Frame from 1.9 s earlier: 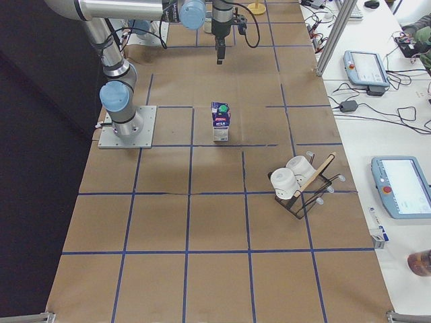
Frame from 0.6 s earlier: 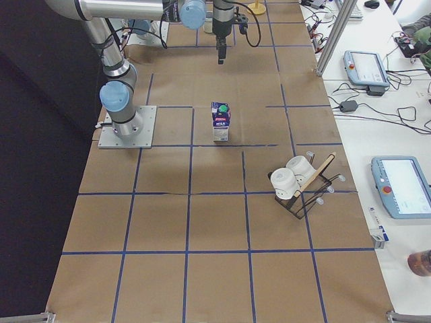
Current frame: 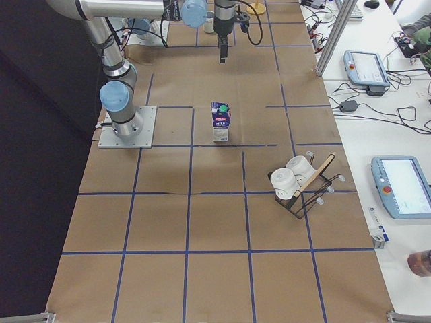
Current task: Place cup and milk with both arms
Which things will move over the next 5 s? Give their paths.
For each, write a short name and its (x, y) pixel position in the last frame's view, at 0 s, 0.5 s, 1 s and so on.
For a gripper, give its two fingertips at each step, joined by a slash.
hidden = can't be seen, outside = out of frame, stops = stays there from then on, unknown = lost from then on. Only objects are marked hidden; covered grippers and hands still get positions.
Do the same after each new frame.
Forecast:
robot's left gripper: outside/(218, 2) outside/(217, 4) outside/(217, 5) outside/(215, 7) outside/(214, 8) (214, 1)/(212, 9) (214, 3)/(212, 10) (215, 3)/(213, 11) (214, 6)/(212, 13) (211, 11)/(209, 18) (207, 15)/(207, 18)

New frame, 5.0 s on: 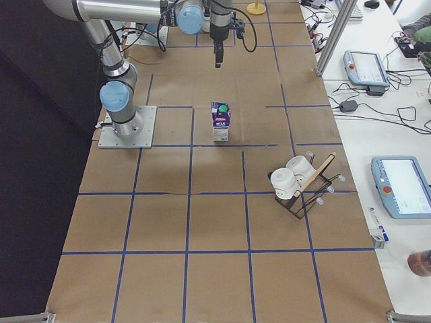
white mug: (209, 24) hidden hidden hidden hidden (255, 57) (260, 60) stops
robot's left gripper: (207, 15)/(207, 18) (208, 15)/(208, 16) (219, 14)/(219, 14) (237, 26)/(237, 26) (248, 44)/(248, 45) (254, 49)/(254, 49) (258, 52)/(258, 52) (257, 52)/(258, 54) (256, 39)/(258, 48) (250, 19)/(251, 28) outside/(233, 2)

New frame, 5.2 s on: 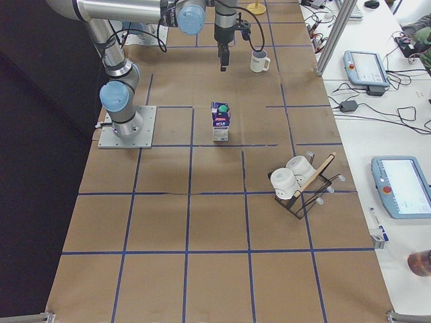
blue and white milk carton: (221, 121) (221, 121) (221, 121) (221, 121) (221, 121) (221, 121) (232, 116) (245, 104) (259, 84) (266, 70) (263, 65)
robot's right gripper: (221, 58)/(223, 71) (221, 79)/(223, 94) (221, 89)/(223, 105) (220, 101)/(222, 116) (218, 107)/(220, 122) (219, 111)/(220, 120) (226, 108)/(227, 114) (243, 96)/(244, 102) (259, 70)/(261, 76) (271, 55)/(272, 60) (266, 52)/(267, 57)

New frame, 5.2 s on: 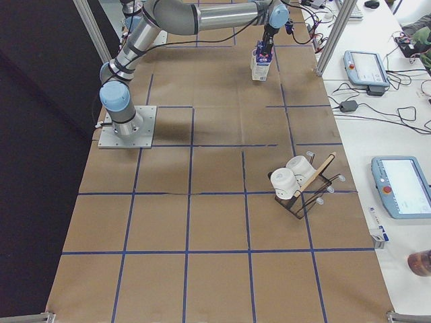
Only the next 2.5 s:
robot's right gripper: (263, 52)/(263, 57) (264, 48)/(264, 57) (264, 42)/(265, 52) (250, 45)/(251, 57) (225, 50)/(224, 63) (221, 51)/(220, 64)

